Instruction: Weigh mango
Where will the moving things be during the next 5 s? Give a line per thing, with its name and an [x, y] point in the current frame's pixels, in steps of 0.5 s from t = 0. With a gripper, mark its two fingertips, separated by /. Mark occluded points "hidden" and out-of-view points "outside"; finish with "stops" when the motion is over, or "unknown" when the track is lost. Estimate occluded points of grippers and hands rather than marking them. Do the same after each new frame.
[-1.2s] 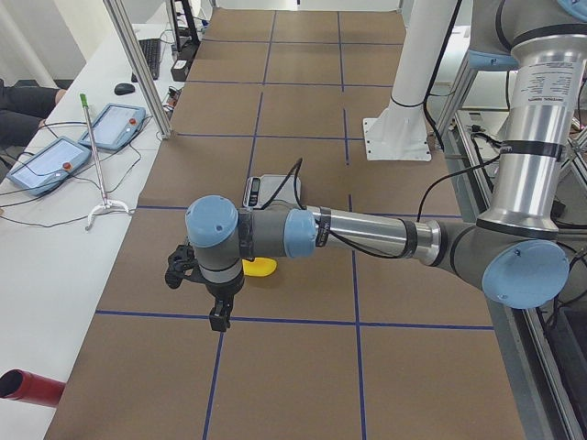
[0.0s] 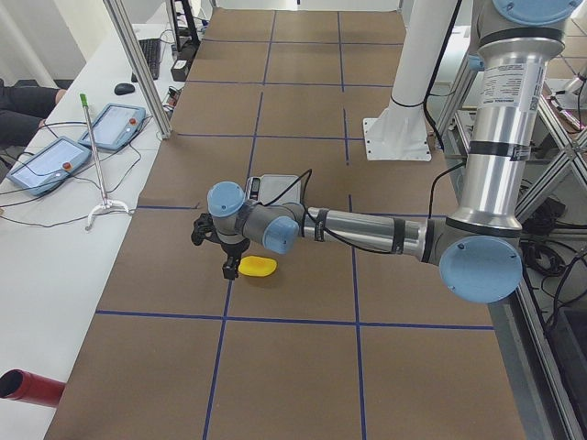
yellow mango: [258, 267] [258, 267] [258, 265] [258, 247] [258, 228] [262, 203] [269, 184] stops
black robot gripper: [229, 279]/[233, 264] [241, 278]/[243, 263] [251, 275]/[253, 260] [253, 257]/[255, 242] [254, 239]/[256, 224] [261, 213]/[262, 199] [269, 193]/[270, 180] [266, 194]/[267, 182] [250, 210]/[252, 197] [234, 226]/[237, 212] [225, 287]/[229, 270]

